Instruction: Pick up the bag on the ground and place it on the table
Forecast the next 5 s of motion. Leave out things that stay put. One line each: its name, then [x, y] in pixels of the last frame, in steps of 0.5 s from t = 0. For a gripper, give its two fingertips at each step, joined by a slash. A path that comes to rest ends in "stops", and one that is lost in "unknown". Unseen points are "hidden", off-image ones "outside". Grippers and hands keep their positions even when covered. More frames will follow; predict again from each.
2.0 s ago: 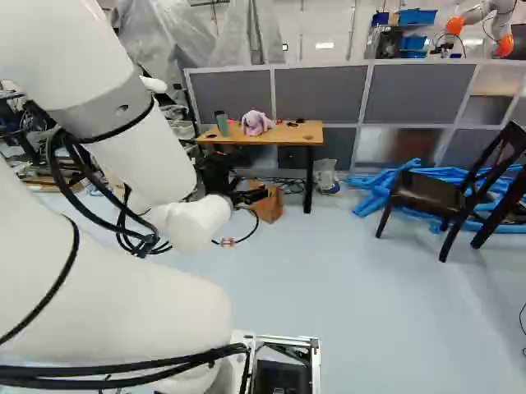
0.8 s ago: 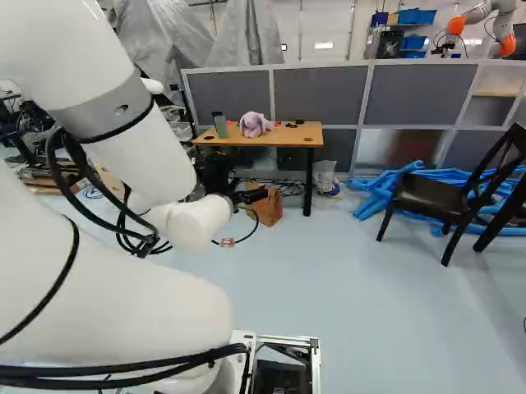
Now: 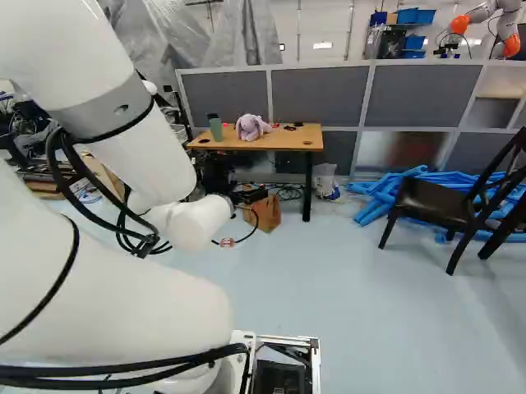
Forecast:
brown paper bag: [261, 211] [260, 215] [257, 221] [257, 227] [256, 233] [254, 243] [253, 253] [254, 260] [254, 265] [252, 270] [252, 273]

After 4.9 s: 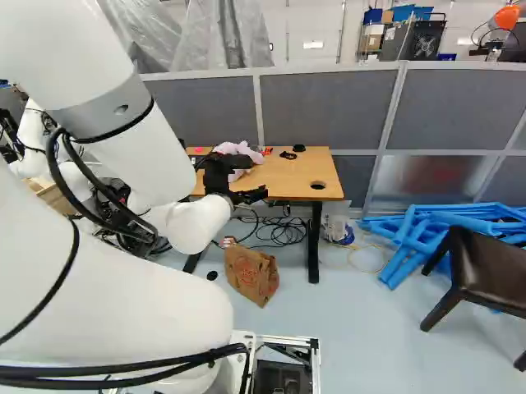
black robot gripper: [195, 191]/[267, 192] [196, 190]/[267, 191] [197, 182]/[264, 182] [199, 182]/[261, 183] [202, 190]/[260, 193] [206, 201]/[262, 205] [209, 208]/[263, 213] [212, 213]/[264, 218] [215, 217]/[265, 222] [218, 221]/[265, 226] [221, 223]/[265, 228]

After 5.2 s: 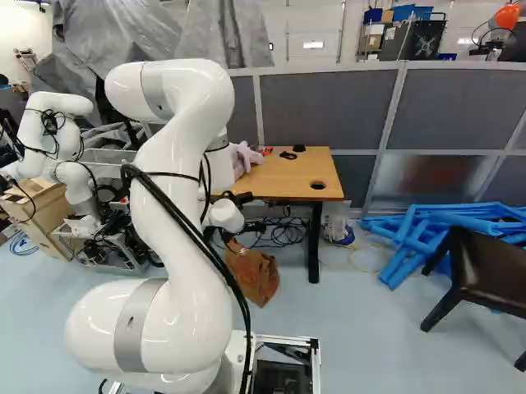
black robot gripper: [222, 224]/[265, 229] [223, 226]/[265, 230] [224, 228]/[263, 232] [225, 231]/[261, 234] [225, 233]/[259, 235] [225, 235]/[258, 236] [226, 237]/[258, 239] [228, 240]/[257, 242] [235, 248]/[255, 249] [246, 256]/[250, 256] [245, 256]/[250, 256]

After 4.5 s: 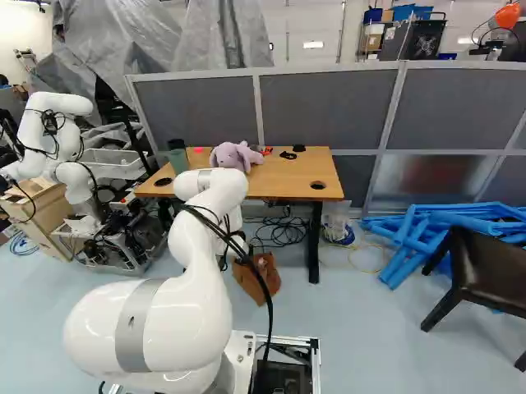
brown paper bag: [256, 276] [256, 276] [257, 276] [257, 275] [256, 272] [256, 268] [255, 265] [254, 262] [254, 259] [253, 255] [252, 254]
black robot gripper: [246, 256]/[250, 256] [245, 256]/[250, 256] [245, 256]/[249, 256] [245, 255]/[249, 255] [243, 253]/[247, 253] [241, 251]/[246, 251] [240, 248]/[244, 248] [238, 246]/[242, 246] [237, 243]/[241, 243] [236, 239]/[240, 239] [234, 237]/[238, 237]

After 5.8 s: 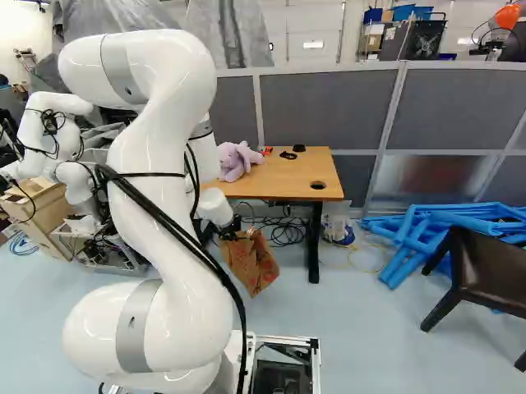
brown paper bag: [251, 260] [249, 260] [248, 260] [247, 260] [246, 260] [245, 260] [245, 256] [246, 249] [246, 236] [247, 222] [246, 210]
black robot gripper: [233, 240]/[237, 240] [231, 239]/[235, 239] [229, 238]/[233, 237] [228, 237]/[232, 236] [227, 236]/[231, 235] [226, 235]/[230, 234] [226, 230]/[230, 229] [226, 222]/[230, 222] [227, 210]/[231, 209] [229, 197]/[233, 195] [229, 187]/[233, 185]

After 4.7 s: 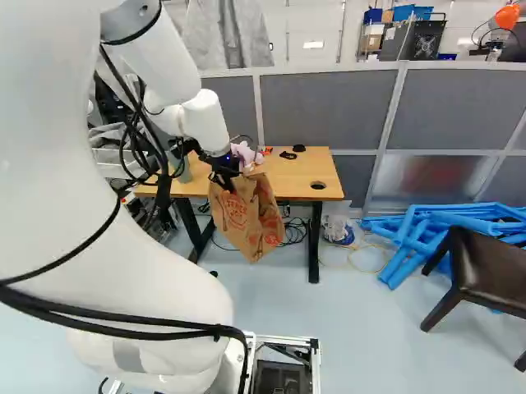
brown paper bag: [247, 215] [246, 206] [244, 196] [243, 188] [242, 181] [245, 166] [244, 160] [248, 155] [252, 151] [256, 149] [257, 147]
black robot gripper: [229, 192]/[233, 190] [229, 183]/[233, 181] [228, 174]/[233, 172] [227, 164]/[231, 163] [226, 154]/[230, 153] [228, 142]/[232, 140] [228, 135]/[232, 134] [231, 130]/[235, 129] [237, 128]/[241, 126] stops

